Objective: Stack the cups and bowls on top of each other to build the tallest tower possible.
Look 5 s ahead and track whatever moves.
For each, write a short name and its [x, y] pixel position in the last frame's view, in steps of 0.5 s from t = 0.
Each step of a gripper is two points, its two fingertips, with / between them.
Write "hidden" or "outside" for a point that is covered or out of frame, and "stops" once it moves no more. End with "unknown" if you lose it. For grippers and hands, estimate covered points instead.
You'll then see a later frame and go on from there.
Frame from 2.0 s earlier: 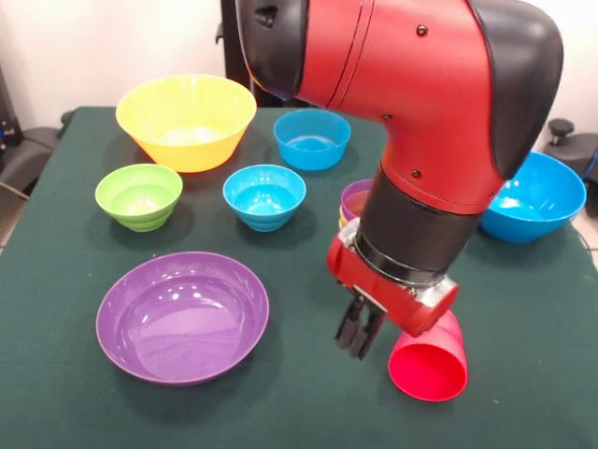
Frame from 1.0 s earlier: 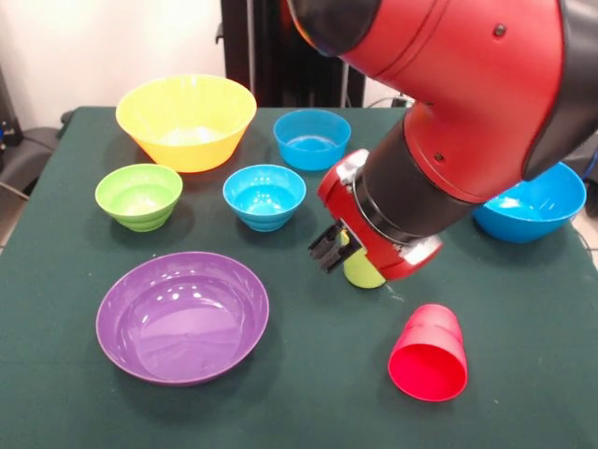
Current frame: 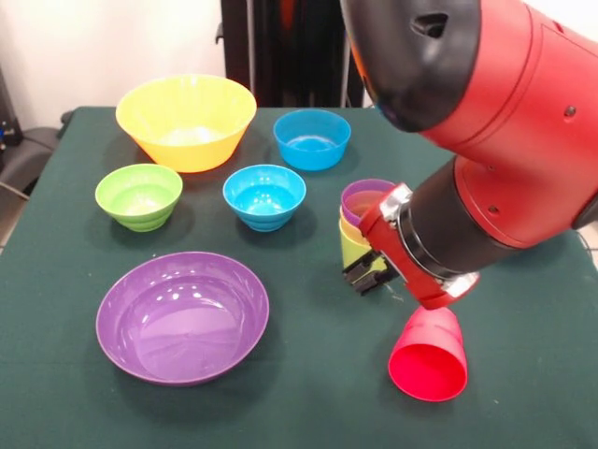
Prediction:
gripper: [353, 289]/[353, 289] [377, 289]/[377, 289] [416, 297]/[416, 297] [438, 304]/[438, 304] [401, 316]/[393, 304] [397, 356]/[374, 316] [427, 380]/[403, 340] [438, 388]/[415, 348] [412, 382]/[391, 342] [405, 359]/[387, 320] [406, 326]/[390, 287]

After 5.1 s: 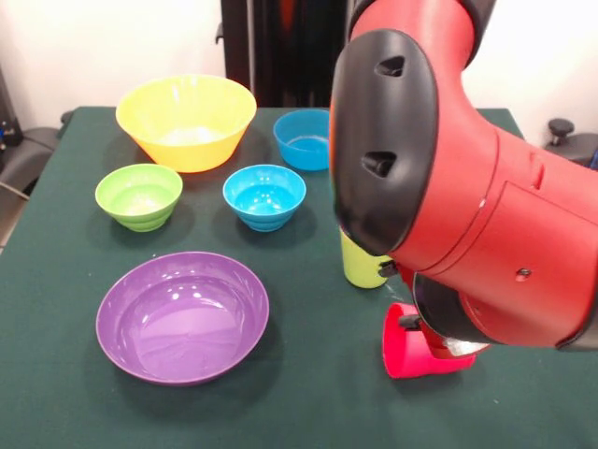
pink plastic cup: [427, 342] [428, 348] [432, 349] [439, 351] [449, 355] [455, 359] [462, 360] [485, 360] [498, 353] [505, 343] [527, 340]
gripper: [403, 324]/[388, 285] [388, 324]/[374, 285] [397, 328]/[383, 290] [417, 335]/[401, 298] [443, 342]/[426, 304] [453, 349]/[434, 311] [467, 352]/[447, 313] [495, 348]/[473, 310] [507, 327]/[499, 316] [505, 312]/[504, 312] [518, 317]/[518, 316]

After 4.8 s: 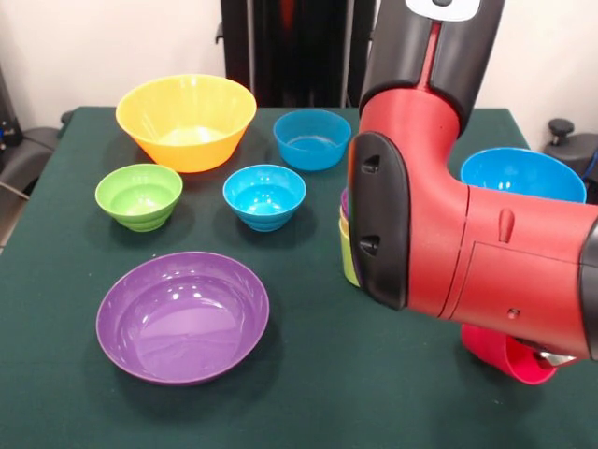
pink plastic cup: [510, 345] [551, 333] [585, 316] [596, 323] [592, 376] [560, 370] [557, 343] [529, 315] [462, 288] [439, 268] [435, 226]
gripper: [508, 314]/[507, 313] [532, 312]/[532, 312] [576, 293]/[576, 293] outside [580, 343]/[580, 343] [530, 346]/[530, 346] [522, 318]/[522, 318] [516, 300]/[516, 300] [442, 275]/[442, 275] [407, 252]/[407, 252] [407, 220]/[407, 220]

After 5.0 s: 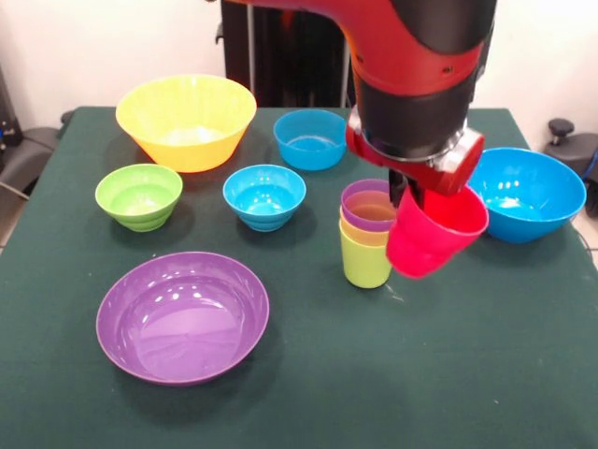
pink plastic cup: [435, 226] [444, 179] [449, 137] [426, 131] [411, 144] [420, 152] [441, 145] [443, 120] [398, 124] [363, 160] [366, 180]
gripper: [407, 218]/[407, 218] [412, 170]/[412, 170] [421, 122]/[421, 122] [394, 119]/[394, 119] [370, 133]/[370, 133] [390, 141]/[390, 141] [412, 136]/[412, 136] [423, 114]/[423, 114] [374, 111]/[374, 111] [332, 149]/[332, 149] [343, 171]/[343, 171]

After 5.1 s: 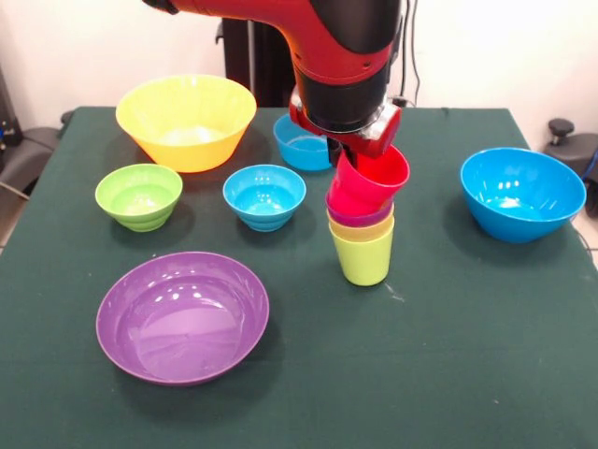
pink plastic cup: [368, 182] [371, 182] [376, 183] [385, 184] [396, 192] [401, 199] [403, 202] [401, 202] [383, 208] stops
gripper: [345, 172]/[345, 172] [348, 173]/[348, 173] [354, 173]/[354, 173] [364, 174]/[364, 174] [373, 185]/[373, 185] [379, 195]/[379, 195] [379, 196]/[379, 196] [378, 196]/[378, 196] [394, 201]/[361, 189] [394, 200]/[362, 188] [396, 195]/[363, 183]

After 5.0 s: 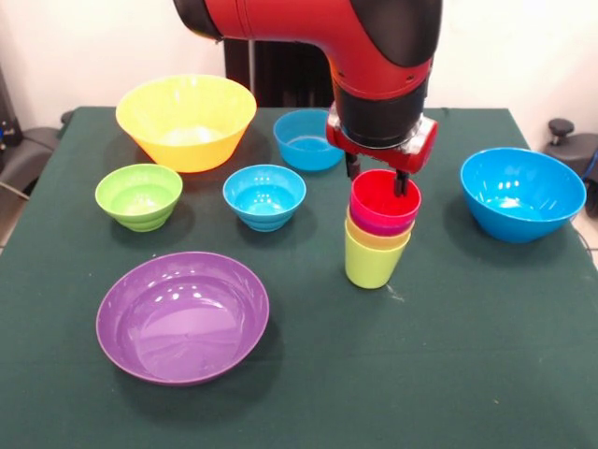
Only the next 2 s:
gripper: [395, 197]/[362, 185] [400, 189]/[366, 177] [409, 184]/[373, 172] [423, 183]/[387, 172] [445, 181]/[409, 171]

